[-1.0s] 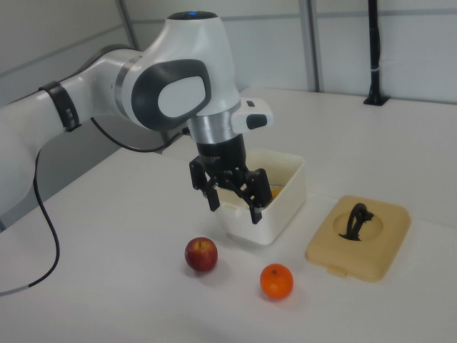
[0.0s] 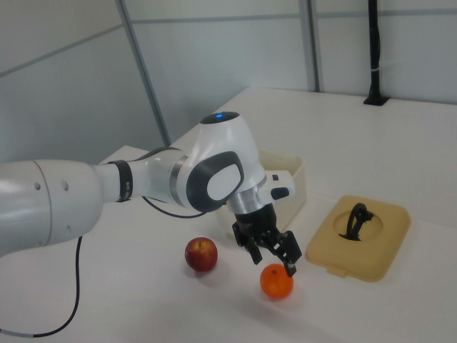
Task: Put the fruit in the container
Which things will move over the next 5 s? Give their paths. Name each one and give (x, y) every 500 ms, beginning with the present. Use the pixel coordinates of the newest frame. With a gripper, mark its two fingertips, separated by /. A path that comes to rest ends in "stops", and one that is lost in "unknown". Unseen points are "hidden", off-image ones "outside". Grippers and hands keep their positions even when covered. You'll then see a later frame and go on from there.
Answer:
orange: (276, 281) (277, 281) (279, 282) (282, 284) (272, 247) (261, 210) (259, 198) (261, 206) (263, 210) stops
gripper: (292, 273)/(261, 262) (293, 289)/(265, 279) (292, 286)/(266, 276) (291, 282)/(265, 272) (288, 282)/(269, 274) (272, 220)/(253, 209) (261, 188)/(249, 173) (262, 184)/(251, 164) (221, 191)/(200, 178) (199, 238)/(177, 227) (211, 258)/(189, 249)

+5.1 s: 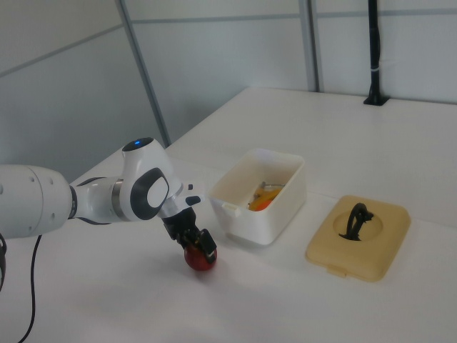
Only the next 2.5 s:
red apple: (201, 254) (217, 234) (234, 214) (251, 194) (235, 206) (235, 206)
gripper: (212, 261)/(191, 252) (211, 218)/(193, 208) (244, 187)/(229, 171) (259, 196)/(244, 178) (245, 196)/(227, 181) (233, 221)/(205, 212)

